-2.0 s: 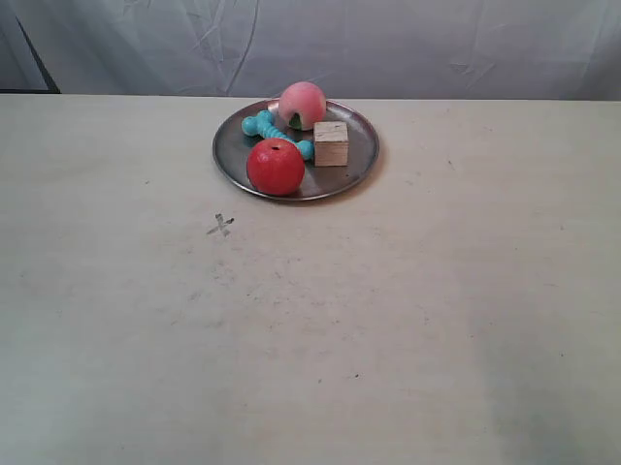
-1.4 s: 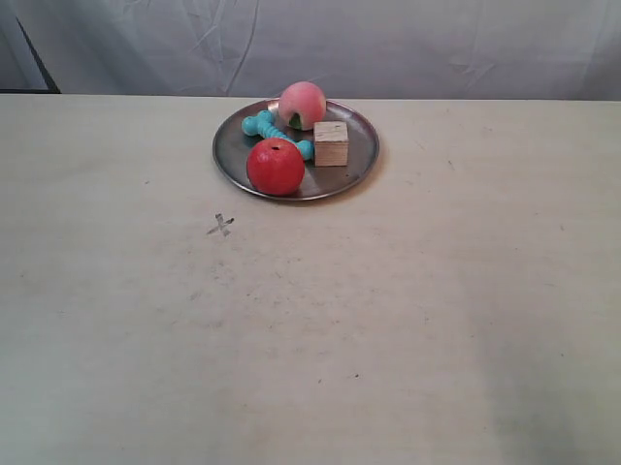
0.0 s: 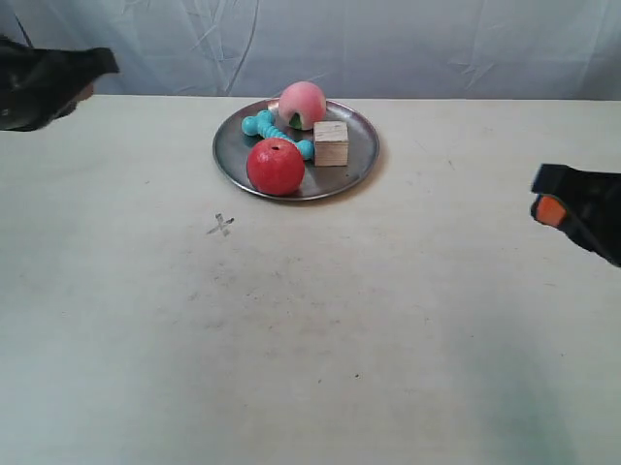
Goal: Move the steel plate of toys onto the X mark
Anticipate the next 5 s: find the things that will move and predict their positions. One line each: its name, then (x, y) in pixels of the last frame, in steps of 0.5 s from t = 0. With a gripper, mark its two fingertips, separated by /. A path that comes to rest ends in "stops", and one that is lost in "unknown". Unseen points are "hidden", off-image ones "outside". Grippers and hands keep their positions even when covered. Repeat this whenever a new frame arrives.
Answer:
round steel plate: (296, 149) (296, 149) (296, 149) (296, 149) (300, 149) (291, 152) (278, 160) (264, 151) (220, 188) (215, 214) (210, 240)
red toy apple: (276, 167) (276, 167) (276, 167) (276, 167) (279, 166) (268, 171) (247, 180) (230, 177) (188, 231) (185, 254) (182, 277)
pink toy peach: (302, 106) (302, 106) (302, 106) (302, 106) (305, 105) (301, 105) (289, 110) (277, 93) (222, 128) (218, 158) (214, 188)
turquoise toy bone: (278, 136) (278, 136) (278, 136) (278, 136) (281, 135) (275, 138) (260, 143) (244, 132) (197, 172) (192, 197) (187, 221)
wooden cube: (331, 143) (331, 143) (331, 143) (331, 143) (335, 142) (326, 147) (312, 155) (302, 146) (260, 180) (257, 204) (254, 229)
small wooden die: hidden hidden hidden hidden hidden hidden hidden hidden (175, 201) (164, 230) (153, 258)
robot's left gripper: (91, 88)/(92, 88) (192, 121)/(192, 121) (182, 112)/(187, 107) (199, 138)/(216, 127) (225, 151)/(231, 147) (219, 153)/(223, 152) (201, 158)/(205, 156) (179, 149)/(183, 148) (132, 200)/(137, 199) (116, 257)/(123, 255) (109, 261)/(116, 259)
robot's right gripper: (532, 208)/(533, 209) (437, 150)/(437, 150) (409, 124)/(430, 136) (383, 150)/(404, 165) (368, 159)/(377, 165) (362, 166)/(364, 167) (350, 172)/(351, 174) (341, 166)/(342, 167) (304, 195)/(305, 195) (303, 235)/(304, 236) (298, 238)/(303, 240)

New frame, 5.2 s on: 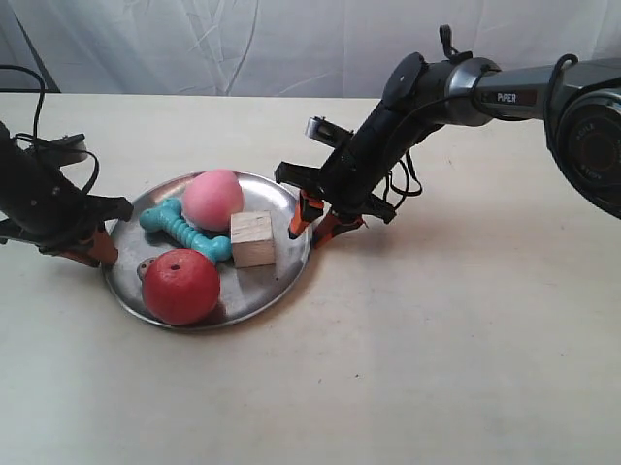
round steel plate: (208, 250) (190, 254) stops
red toy apple: (180, 287) (160, 291) stops
pink toy peach: (213, 200) (201, 193) (209, 188) (211, 186) (207, 188) stops
turquoise toy bone: (185, 231) (169, 233) stops
wooden cube: (252, 238) (235, 243) stops
small wooden die: (148, 269) (130, 270) stops
robot's left gripper: (102, 261)/(116, 258) (68, 245)/(90, 244) (29, 94)/(30, 94) outside stops
robot's right gripper: (292, 235)/(316, 243) (311, 219)/(336, 227) (358, 90)/(358, 90) (415, 16)/(415, 16) outside (613, 302)/(613, 301) (613, 316)/(613, 316) outside (606, 344)/(606, 344) outside outside

